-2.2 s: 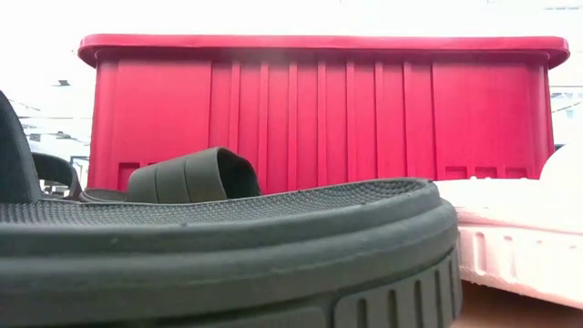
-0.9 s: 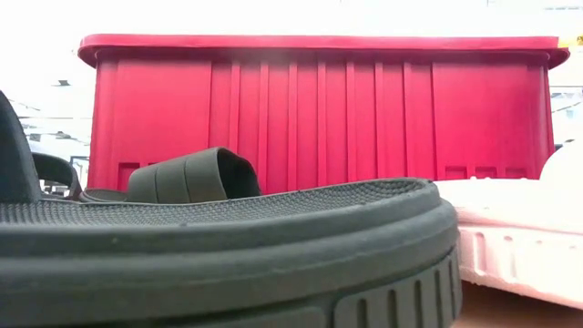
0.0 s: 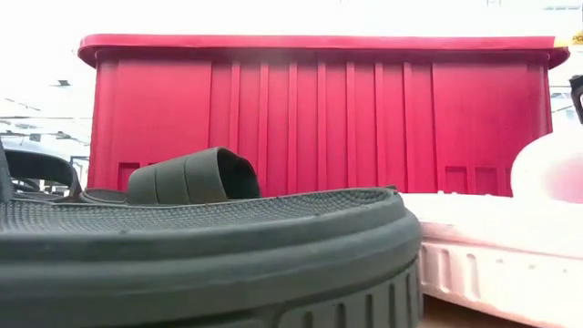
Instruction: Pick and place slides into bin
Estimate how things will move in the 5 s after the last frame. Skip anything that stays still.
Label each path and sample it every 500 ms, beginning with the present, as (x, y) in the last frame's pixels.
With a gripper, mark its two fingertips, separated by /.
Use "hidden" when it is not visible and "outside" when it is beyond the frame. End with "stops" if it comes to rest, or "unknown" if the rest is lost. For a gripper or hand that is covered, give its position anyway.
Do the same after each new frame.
pale pink slide sandal: (519, 235) (510, 214) (496, 22) hidden hidden hidden hidden (357, 19) hidden hidden hidden
black slide sandal: (199, 259) (188, 260) stops
right gripper: outside (579, 149)/(581, 114) outside outside outside outside outside (379, 47)/(394, 52) (371, 78)/(387, 83) (370, 117)/(386, 121) (373, 128)/(389, 133)

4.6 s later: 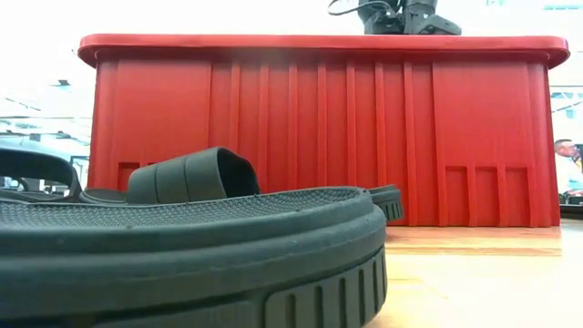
right gripper: (371, 123)/(387, 128) (374, 130)/(390, 134) (376, 136)/(393, 140) (379, 142)/(395, 146) (380, 142)/(396, 146) (376, 142)/(400, 146) (364, 140)/(412, 146) (363, 133)/(412, 138) (363, 77)/(410, 82) (375, 49)/(406, 55) outside

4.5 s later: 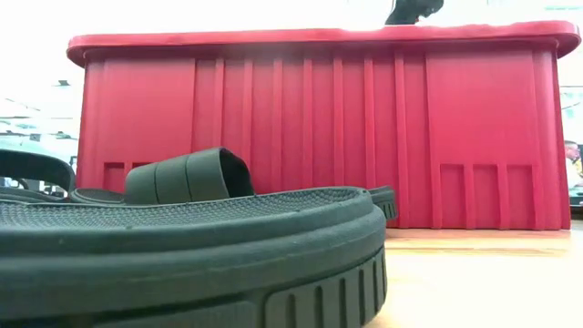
black slide sandal: (184, 260) (184, 260) (184, 260) (184, 260) (184, 260) (184, 260) (184, 260) (184, 260) (193, 259) (206, 249) (218, 237)

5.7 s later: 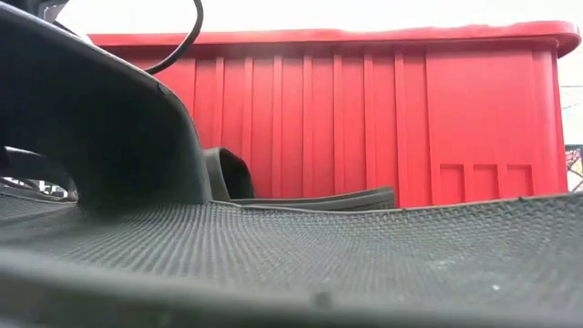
black slide sandal: (230, 228) (236, 228) (243, 211) (267, 130) (291, 48) hidden hidden hidden (199, 9) hidden hidden
left gripper: (6, 162)/(15, 111) (22, 152)/(28, 103) (33, 139)/(38, 93) outside outside outside outside outside outside outside outside

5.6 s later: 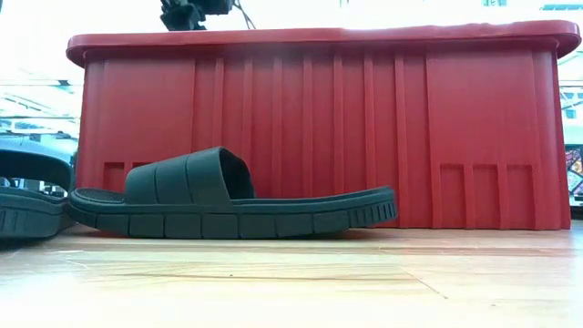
left gripper: (187, 76)/(201, 69) (201, 108)/(217, 102) (208, 130)/(224, 126) (214, 151)/(231, 147) (208, 155)/(243, 151) (205, 154)/(250, 150) (200, 96)/(237, 91) (199, 32)/(206, 28) outside outside outside

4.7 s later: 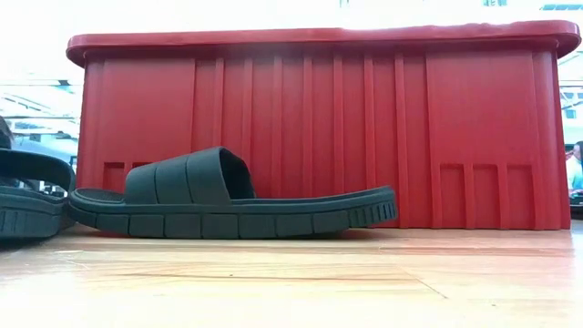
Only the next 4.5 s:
black slide sandal: (29, 199) (29, 199) (29, 199) (29, 199) (29, 199) (29, 199) (29, 199) (29, 195) (28, 190) (27, 180)

